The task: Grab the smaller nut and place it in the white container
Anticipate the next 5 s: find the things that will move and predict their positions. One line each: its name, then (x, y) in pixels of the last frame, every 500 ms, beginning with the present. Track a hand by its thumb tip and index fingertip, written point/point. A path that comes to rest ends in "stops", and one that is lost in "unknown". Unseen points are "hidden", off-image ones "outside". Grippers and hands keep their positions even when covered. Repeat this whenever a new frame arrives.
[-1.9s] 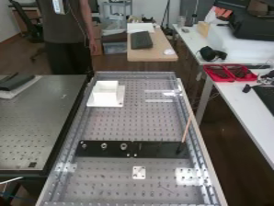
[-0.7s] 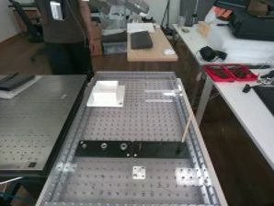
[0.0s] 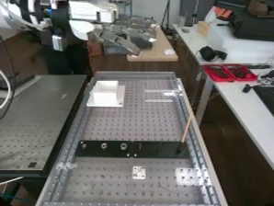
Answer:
white and grey robot hand: (138, 54)/(154, 40) (126, 80)/(143, 67) (109, 112)/(125, 100) (103, 129)/(119, 117) (97, 146)/(113, 133) (93, 161)/(108, 148) (94, 167)/(109, 153) (96, 168)/(111, 155) (97, 168)/(112, 155) stops
human hand, black glove on the left: outside (58, 12)/(66, 9) (51, 24)/(57, 21) (49, 32)/(54, 28) (47, 39)/(52, 36) (46, 46)/(50, 42) (47, 49)/(51, 46) stops
human hand, bare on the right: (89, 52)/(91, 56) outside (81, 52)/(84, 56) (79, 52)/(82, 56) (76, 52)/(79, 55) (74, 51)/(77, 55) stops

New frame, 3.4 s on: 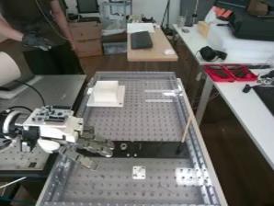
white and grey robot hand: (96, 168)/(111, 155) (97, 168)/(111, 155) (97, 168)/(112, 154) (98, 167)/(112, 154) (99, 167)/(113, 154) (99, 167)/(114, 153) (100, 166)/(114, 153) (101, 166)/(115, 153) (102, 166)/(115, 152) (102, 166)/(116, 152) (103, 161)/(117, 148)

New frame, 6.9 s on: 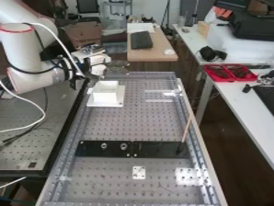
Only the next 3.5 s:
white and grey robot hand: (128, 72)/(129, 66) (130, 73)/(131, 66) (131, 79)/(134, 71) (132, 80)/(136, 71) (141, 65)/(152, 52) (146, 55)/(163, 38) (146, 51)/(166, 32) (146, 48)/(167, 29)
human hand, black glove on the left: outside outside (72, 28)/(78, 25) (68, 21)/(75, 18) outside outside outside outside

